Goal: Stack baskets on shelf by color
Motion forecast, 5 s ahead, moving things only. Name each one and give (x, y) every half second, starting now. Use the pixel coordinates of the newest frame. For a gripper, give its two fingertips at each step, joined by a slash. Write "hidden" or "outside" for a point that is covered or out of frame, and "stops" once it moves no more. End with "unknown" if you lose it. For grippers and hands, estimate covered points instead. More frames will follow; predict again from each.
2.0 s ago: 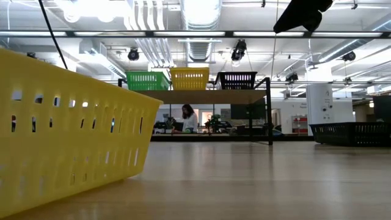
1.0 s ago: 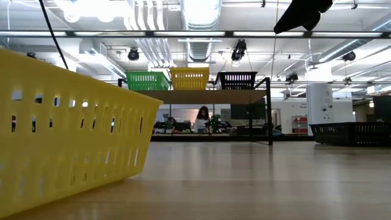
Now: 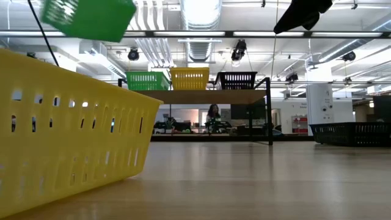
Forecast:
green plastic basket: (89, 13) (127, 41) (149, 61) (146, 69) (145, 76) (146, 78) stops
robot's left gripper: outside (159, 32)/(159, 32) (161, 50)/(161, 50) (159, 57)/(159, 57) (159, 61)/(161, 61) (165, 56)/(170, 53) (155, 33)/(153, 29) (150, 66)/(149, 65) (156, 58)/(156, 56) (157, 70)/(157, 68) (157, 57)/(158, 54)

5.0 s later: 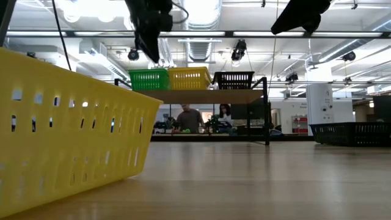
robot's left gripper: (157, 57)/(158, 54) (95, 45)/(93, 40) (65, 100)/(61, 100) (65, 117)/(62, 119) (63, 128)/(61, 130) (60, 109)/(60, 109) outside outside outside outside outside
robot's right gripper: (272, 30)/(272, 31) (272, 30)/(272, 31) (270, 28)/(270, 29) (260, 14)/(261, 15) (260, 11)/(260, 12) outside outside outside outside outside outside

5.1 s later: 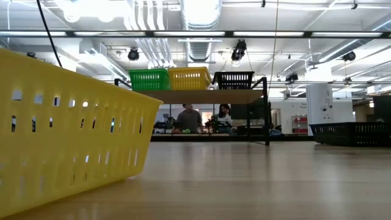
black plastic basket: hidden hidden hidden hidden hidden (227, 57) (231, 57) (234, 65) (235, 71) (234, 74) (234, 76)
robot's left gripper: outside outside outside (179, 28)/(180, 17) (166, 21)/(169, 12) (160, 12)/(161, 2) (159, 11)/(159, 0) (159, 10)/outside stops
robot's right gripper: outside outside outside outside (237, 25)/(237, 25) (223, 44)/(223, 44) (229, 57)/(229, 57) (235, 64)/(235, 64) (237, 67)/(236, 67) (232, 61)/(231, 62) (231, 57)/(230, 58)

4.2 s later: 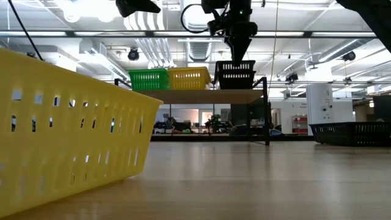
robot's left gripper: (160, 10)/outside (160, 9)/outside (162, 6)/outside outside (169, 7)/outside (161, 41)/(161, 33) (149, 84)/(148, 79) (182, 19)/(179, 3) outside outside outside
robot's right gripper: (237, 66)/(235, 66) (231, 57)/(230, 58) (235, 67)/(235, 68) (236, 45)/(237, 46) (285, 19)/(285, 21) outside outside outside outside outside outside

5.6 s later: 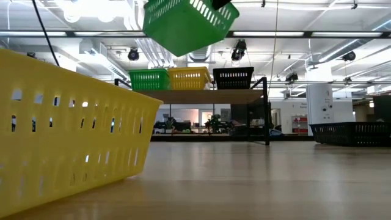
green plastic basket: (188, 20) (175, 24) (161, 28) (155, 17) (150, 50) (150, 61) (153, 63) (153, 65) (150, 69) (147, 75) (148, 78)
robot's left gripper: outside (155, 20)/(148, 15) (138, 20)/(138, 20) (157, 2)/(157, 2) (160, 52)/(160, 52) (170, 66)/(170, 66) (169, 58)/(174, 55) (166, 56)/(166, 56) (159, 60)/(159, 60) (160, 67)/(166, 66) (159, 37)/(168, 31)
robot's right gripper: (215, 9)/(215, 9) (214, 11)/(214, 11) outside outside (278, 12)/(277, 15) (297, 15)/(296, 17) (301, 12)/(299, 14) (299, 11)/(298, 13) (299, 11)/(298, 13) (300, 18)/(299, 20) (297, 15)/(296, 17)

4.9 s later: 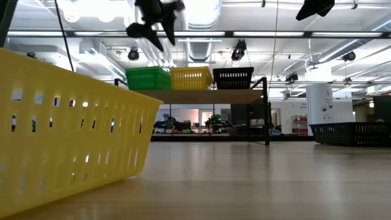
yellow plastic basket: (66, 133) (66, 133) (66, 133) (66, 133) (66, 133) (71, 116) (120, 47) (205, 15) (194, 47) (193, 55) (193, 60)
robot's left gripper: (162, 46)/(172, 40) (137, 2)/outside outside outside outside outside outside outside (195, 44)/(195, 44) (191, 52)/(191, 52) (190, 56)/(190, 56)
robot's right gripper: (298, 15)/(296, 18) (293, 9)/(291, 13) (276, 20)/(276, 24) outside/(258, 1) outside outside outside (351, 23)/(349, 26) (355, 17)/(352, 21) (324, 12)/(324, 15) (311, 7)/(311, 11)

